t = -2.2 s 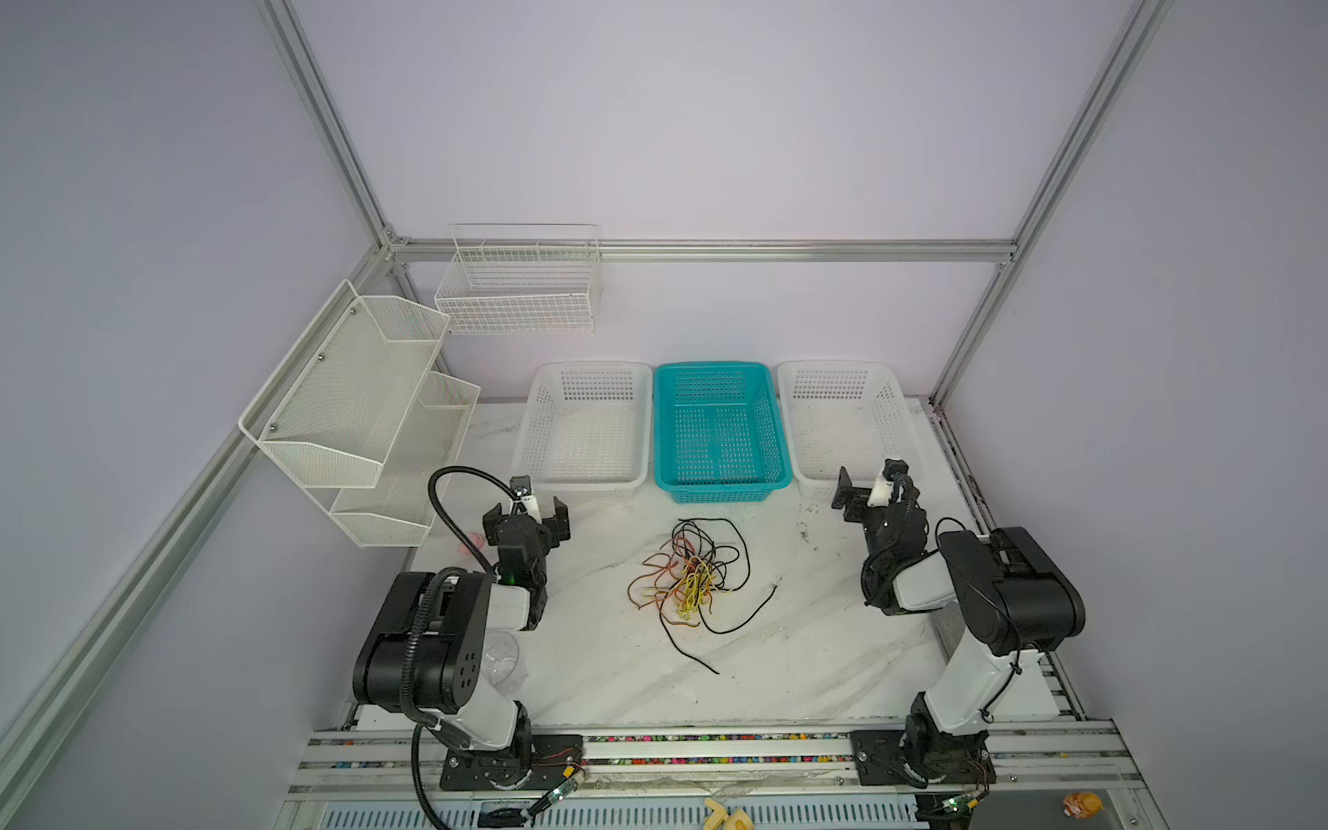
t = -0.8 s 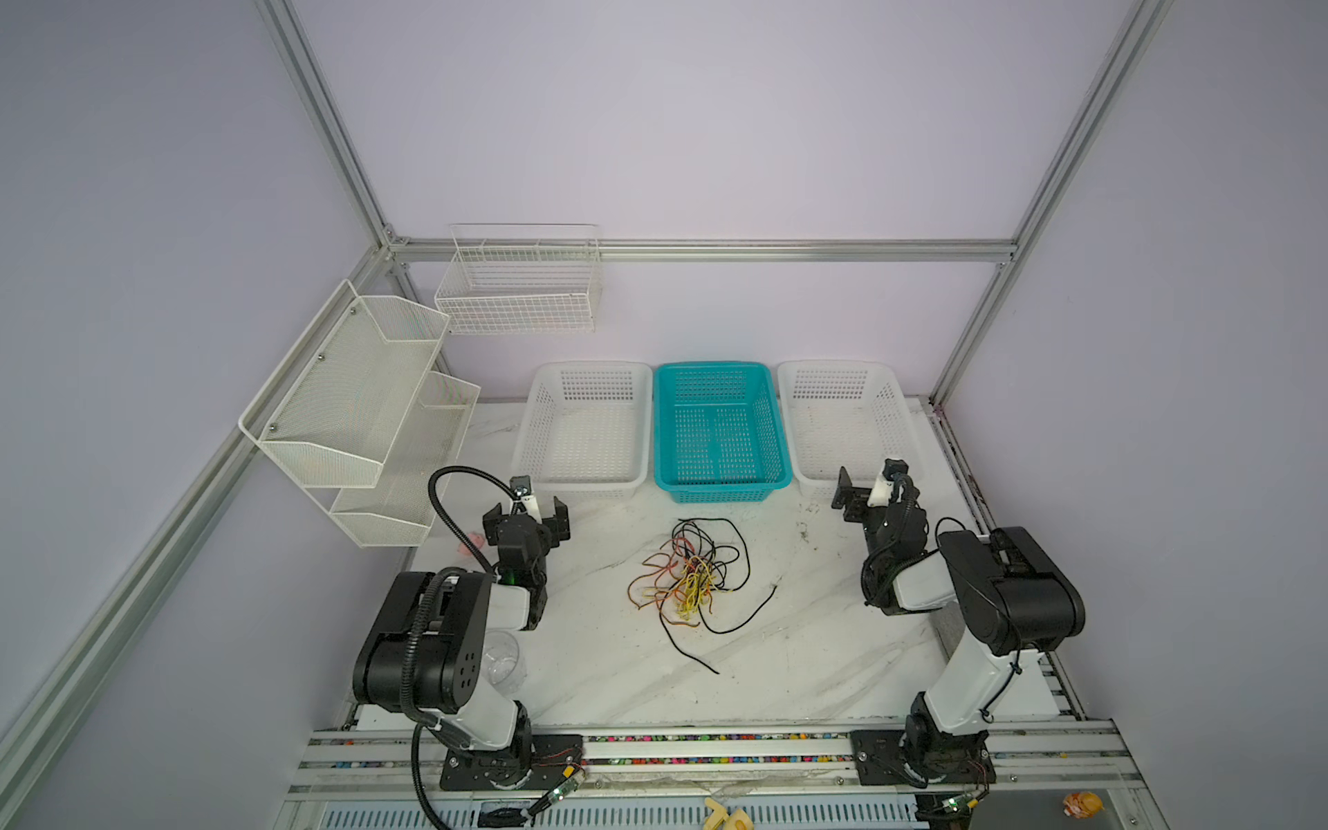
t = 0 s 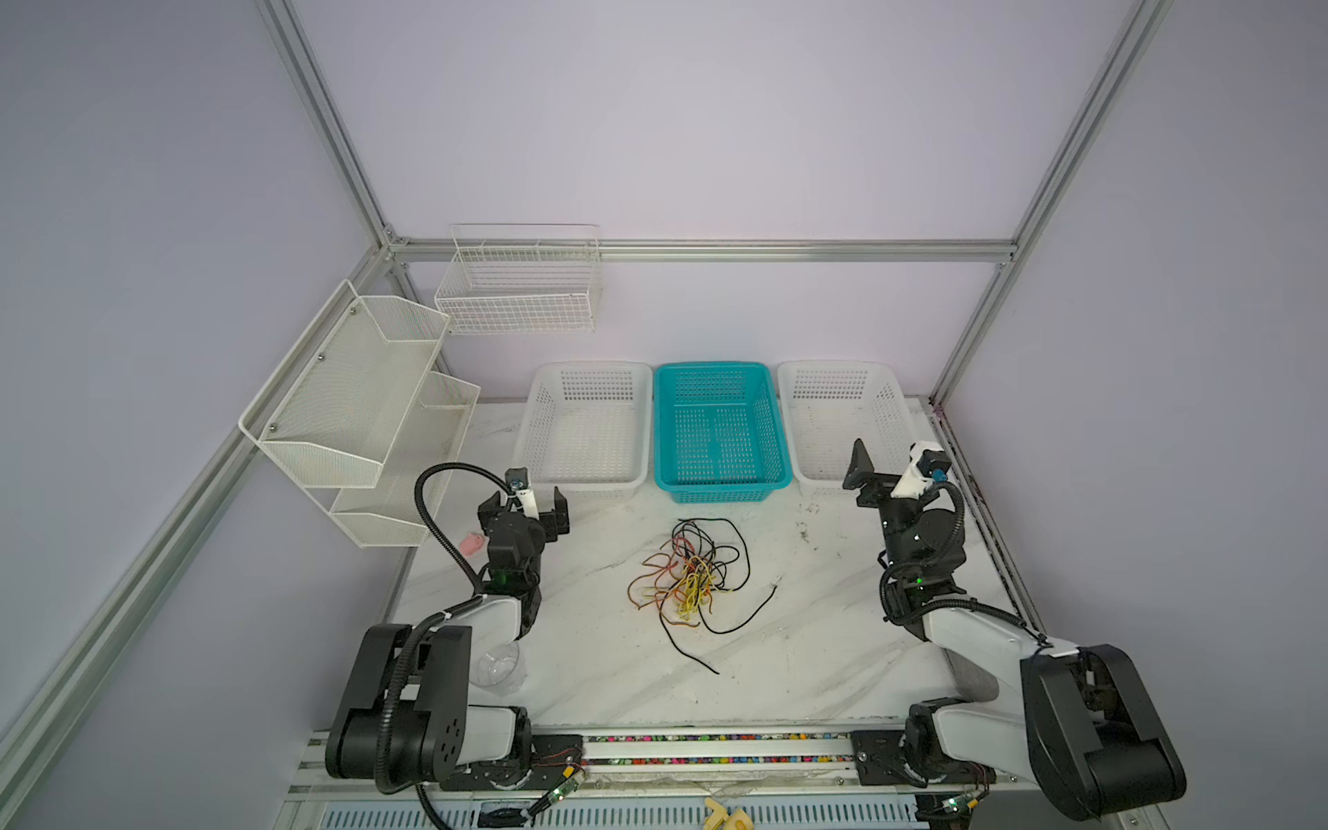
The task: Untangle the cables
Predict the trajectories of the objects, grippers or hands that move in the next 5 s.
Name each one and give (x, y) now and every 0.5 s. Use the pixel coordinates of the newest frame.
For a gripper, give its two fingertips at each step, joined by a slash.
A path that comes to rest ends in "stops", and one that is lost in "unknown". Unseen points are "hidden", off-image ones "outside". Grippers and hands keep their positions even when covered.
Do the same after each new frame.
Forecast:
black cable: (724, 575) (724, 575) (724, 575) (724, 575) (724, 575) (724, 575) (727, 576) (732, 588) (721, 609) (713, 618) (705, 621)
black cable: (693, 585) (693, 585) (693, 585) (693, 585) (696, 585) (700, 585) (712, 588) (728, 593) (719, 603) (703, 608) (689, 613)
red cable: (672, 569) (672, 569) (672, 569) (674, 569) (680, 567) (686, 564) (697, 565) (709, 573) (706, 575) (700, 577) (690, 584)
robot's left gripper: (501, 494)/(555, 490) (509, 490)/(559, 472) (576, 523)/(614, 504) (625, 576)/(672, 568) (646, 586)/(691, 578) (663, 588)/(696, 583) (687, 582)/(697, 581) (672, 592)/(674, 591) (670, 587)/(672, 587) (673, 560)/(674, 560) (688, 543)/(689, 543)
robot's right gripper: (858, 443)/(910, 446) (830, 441)/(854, 443) (757, 482)/(781, 483) (705, 572)/(727, 567) (699, 580)/(712, 577) (699, 585)/(701, 585) (714, 583)/(716, 583) (727, 578)/(733, 576) (713, 573)/(729, 568) (692, 589)/(708, 575) (679, 587)/(685, 579)

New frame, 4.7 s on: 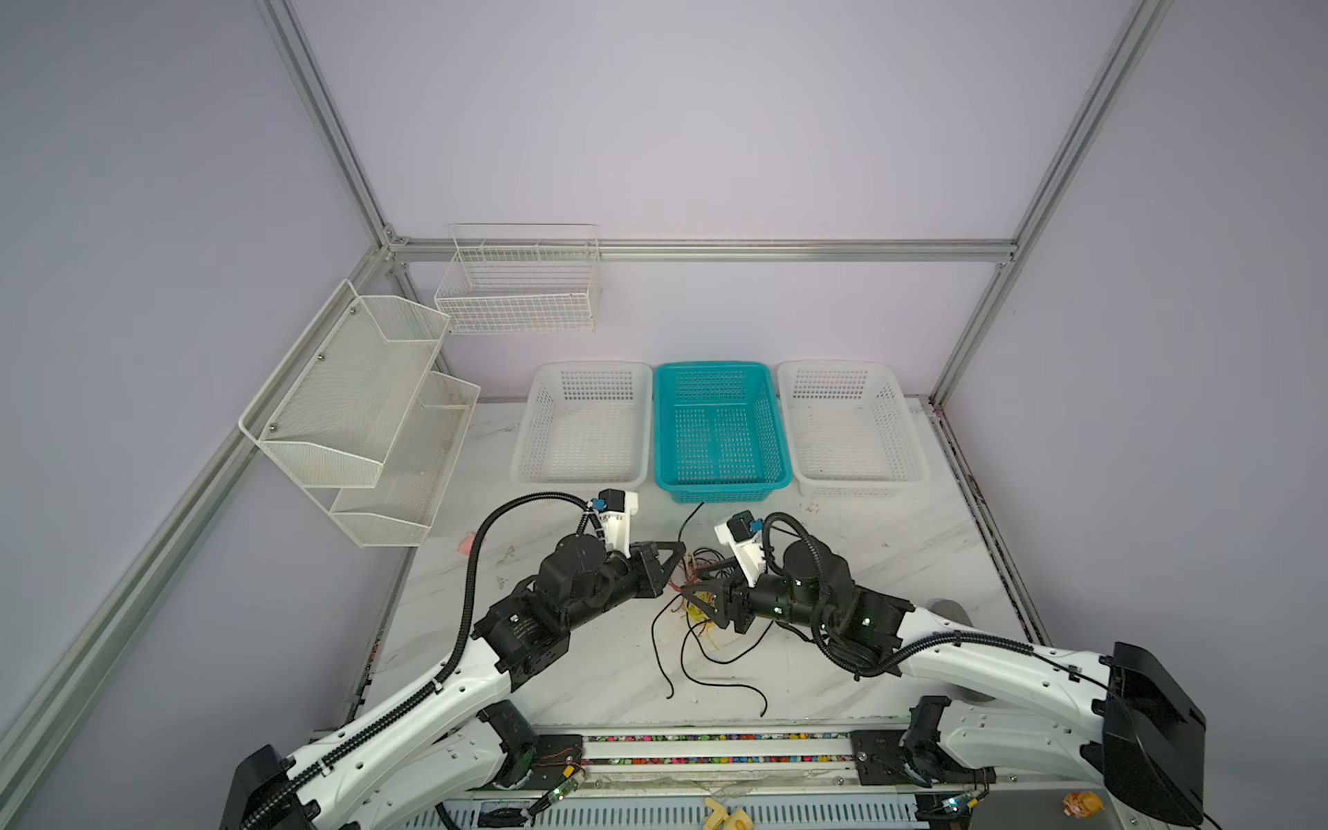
black cable: (712, 618) (701, 622) (701, 611) (700, 598) (707, 568) (724, 517) (738, 496) (749, 555) (739, 620) (728, 656) (724, 670)
robot's left gripper: (681, 547)/(682, 547) (688, 542)/(689, 542) (674, 540)/(693, 536) (661, 546)/(691, 542) (691, 569)/(711, 566) (688, 585)/(714, 581) (689, 591)/(713, 588) (699, 579)/(706, 579) (691, 577)/(696, 577) (679, 583)/(684, 582) (675, 584)/(681, 583)
robot's right gripper: (683, 591)/(697, 575) (678, 582)/(680, 581) (683, 581)/(683, 581) (699, 542)/(699, 542) (701, 508)/(701, 508) (743, 432)/(743, 432) (789, 375)/(789, 375) (744, 485)/(744, 485) (728, 577)/(728, 577) (706, 652)/(706, 652) (680, 675)/(691, 666)

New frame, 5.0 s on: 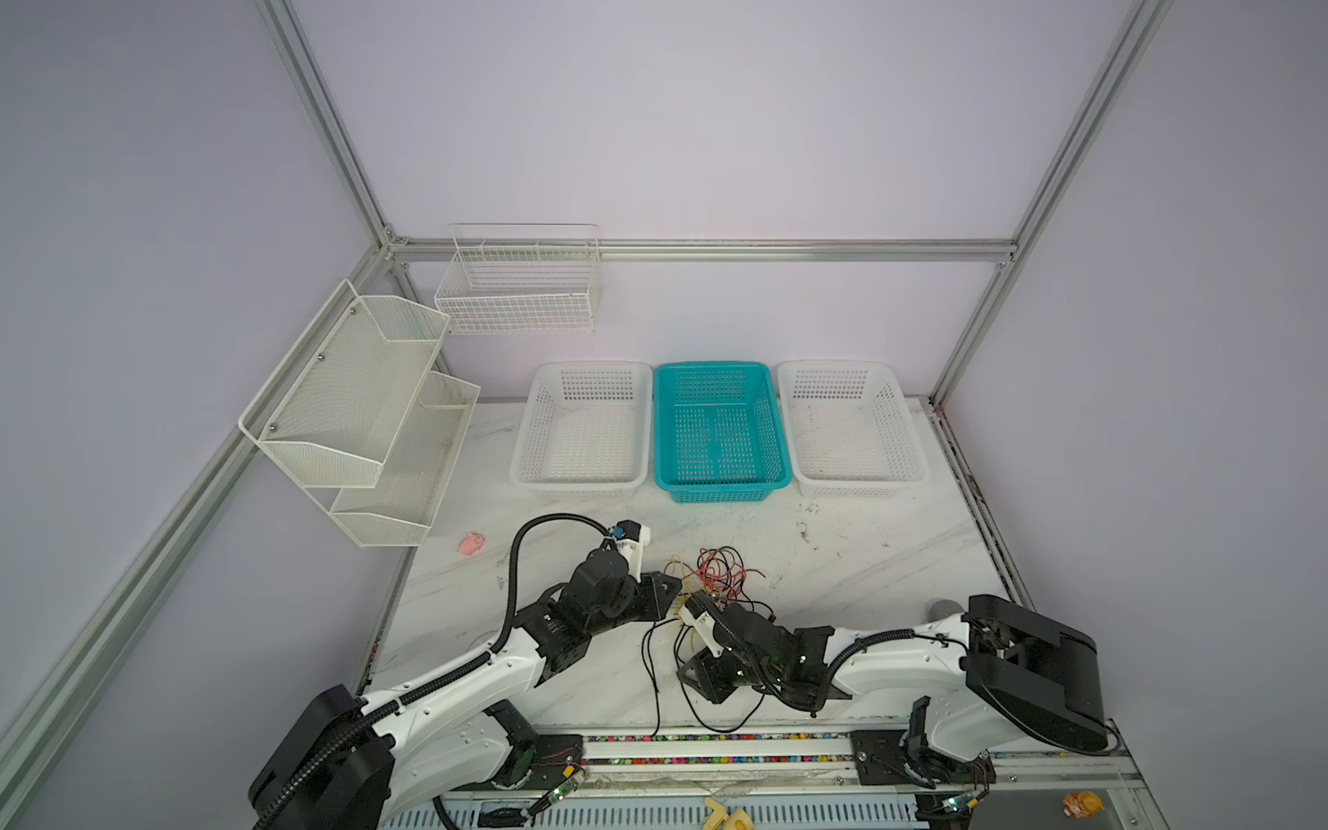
black cable: (724, 670) (724, 652) (724, 633) (724, 614) (789, 521) (826, 425) (841, 360) (876, 344) (840, 427) (849, 446) (846, 446)
robot's left gripper: (675, 584)/(681, 583) (673, 582)/(679, 582) (671, 580)/(677, 580) (671, 580)/(678, 579) (657, 587)/(676, 586) (633, 528)/(683, 532) (594, 497)/(651, 509) (577, 494)/(635, 513) stops
robot's right gripper: (680, 675)/(691, 666) (670, 665)/(686, 654) (673, 655)/(674, 655) (705, 574)/(705, 574) (768, 448)/(769, 447) (836, 312)/(837, 312) (864, 228)/(864, 228) (912, 230)/(912, 230) (865, 329)/(865, 329) (853, 385)/(853, 385) (840, 415)/(840, 415)

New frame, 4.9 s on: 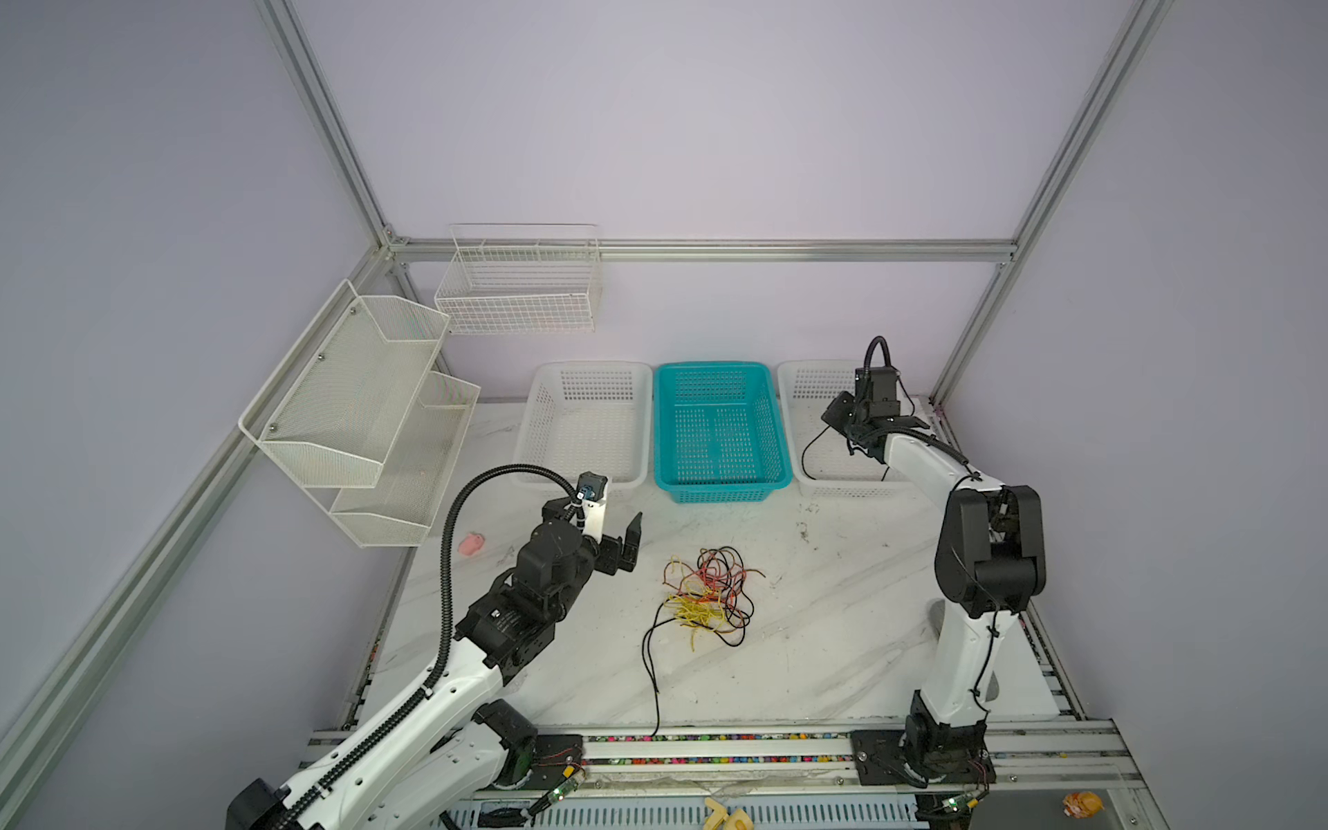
black cable: (695, 625) (695, 625) (695, 625) (695, 625) (695, 625) (693, 626) (694, 615) (696, 606) (699, 598) (698, 592) (688, 588)
red cable: (714, 579) (714, 579) (714, 579) (714, 579) (714, 579) (712, 579) (710, 564) (717, 551) (733, 552) stops
yellow cable: (699, 612) (699, 612) (699, 612) (699, 612) (699, 612) (698, 609) (703, 586) (710, 571) (710, 570) (694, 569) (680, 567)
robot's left gripper: (582, 496)/(639, 515) (582, 498)/(639, 518) (584, 503)/(640, 523) (599, 534)/(653, 549) (597, 546)/(649, 561) (616, 567)/(666, 571) (652, 582)/(694, 580) (686, 579)/(700, 578) (694, 582)/(696, 582) (664, 581)/(666, 581) (645, 579)/(647, 579)
robot's right gripper: (841, 411)/(841, 411) (833, 419)/(842, 427) (824, 405)/(841, 420) (721, 523)/(741, 523) (702, 583)/(716, 580) (706, 580)/(706, 580) (710, 546)/(710, 546) (722, 536)/(722, 536) (745, 538)/(745, 538) (789, 543)/(789, 543) (806, 544)/(806, 544)

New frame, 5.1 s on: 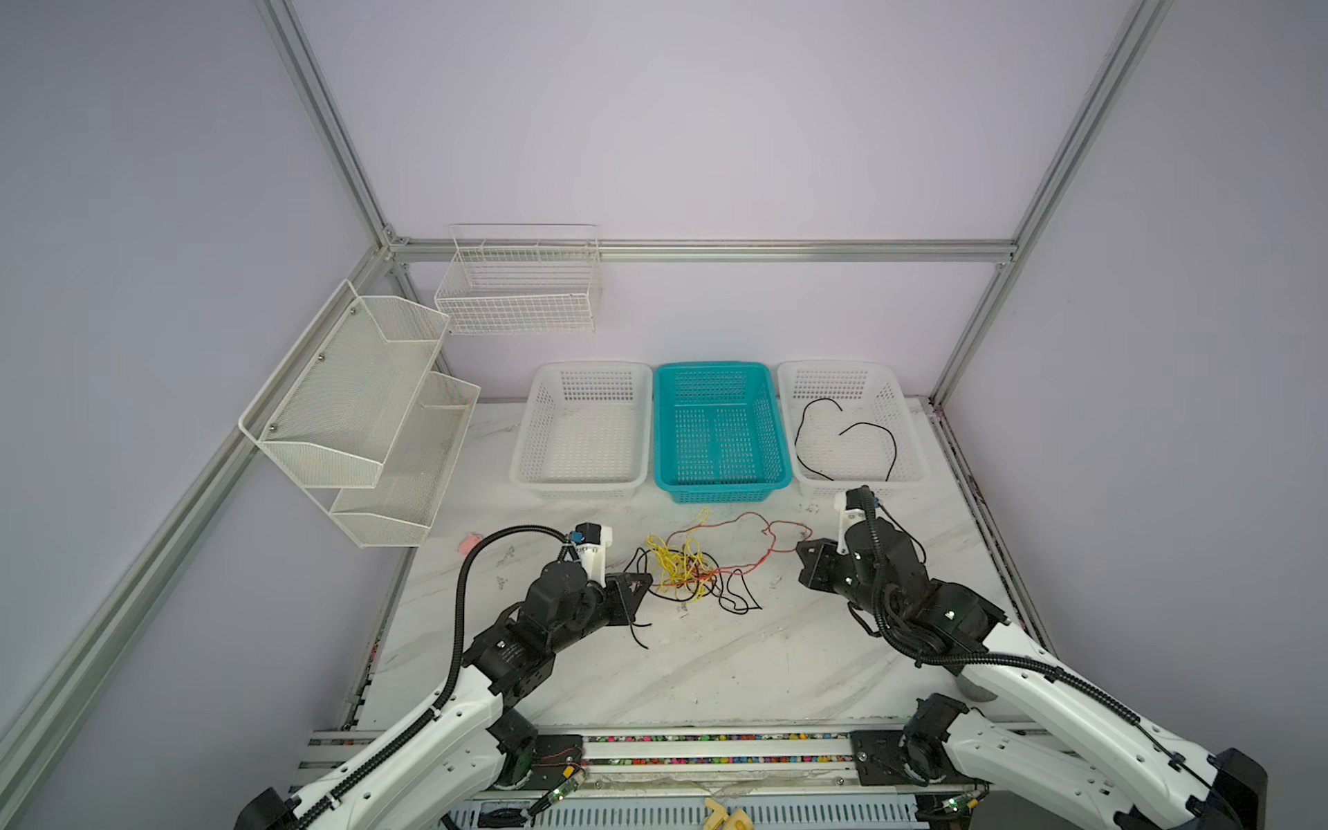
red cable: (726, 556) (712, 575) (707, 576) (705, 577) (706, 575) (712, 564) (723, 555) (737, 549) (741, 548) (724, 558) (717, 565)
yellow cable: (678, 566) (666, 589) (665, 592) (664, 593) (665, 593) (670, 590) stops
robot's left gripper: (644, 580)/(645, 580) (638, 601)/(640, 600) (636, 606)/(638, 606) (637, 603)/(639, 603) (636, 606)/(638, 606) (645, 601)/(646, 601) (639, 609)/(641, 608) stops
robot's right gripper: (805, 544)/(805, 544) (772, 559)/(772, 559) (757, 549)/(775, 546) (729, 568)/(747, 563) (733, 560)/(734, 559) (747, 550)/(747, 550) (774, 530)/(774, 530) (828, 499)/(828, 499) (812, 506)/(812, 506) (751, 526)/(751, 526) (747, 541)/(747, 541)

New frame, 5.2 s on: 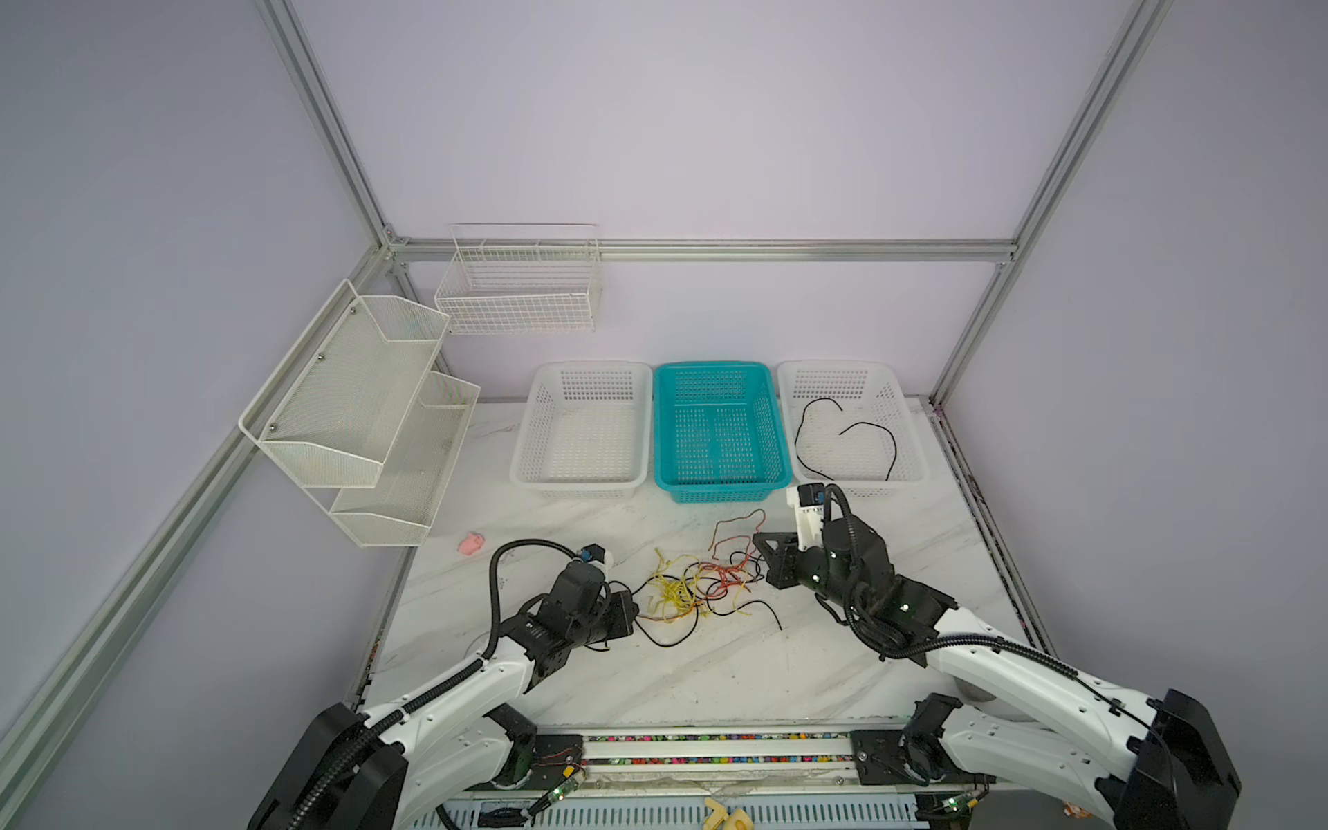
black cable: (687, 602) (687, 602) (688, 599) (691, 596) (694, 599) (698, 602) (718, 602) stops
red cable: (720, 566) (714, 569) (714, 567) (724, 561) (723, 563) (722, 559) (748, 555) (761, 559) (753, 569) (753, 610) (764, 620)
yellow cable: (676, 591) (676, 591) (679, 588) (683, 584) (685, 589) (688, 590) (719, 588) stops
robot's left gripper: (634, 610)/(635, 610) (634, 610)/(635, 610) (638, 604)/(640, 604) (642, 603)/(644, 602) (649, 607)/(650, 607) (654, 607)/(655, 607) (641, 627)/(643, 627) (631, 628)/(632, 628) (624, 613)/(625, 613) (635, 583)/(636, 583) (639, 580)/(640, 580)
robot's right gripper: (756, 538)/(756, 538) (742, 555)/(742, 555) (732, 553)/(732, 553) (766, 544)/(766, 544) (762, 562)/(762, 562) (748, 540)/(748, 540) (784, 508)/(784, 508) (817, 504)/(817, 504) (786, 537)/(786, 537) (753, 547)/(769, 536) (747, 543)/(770, 537)

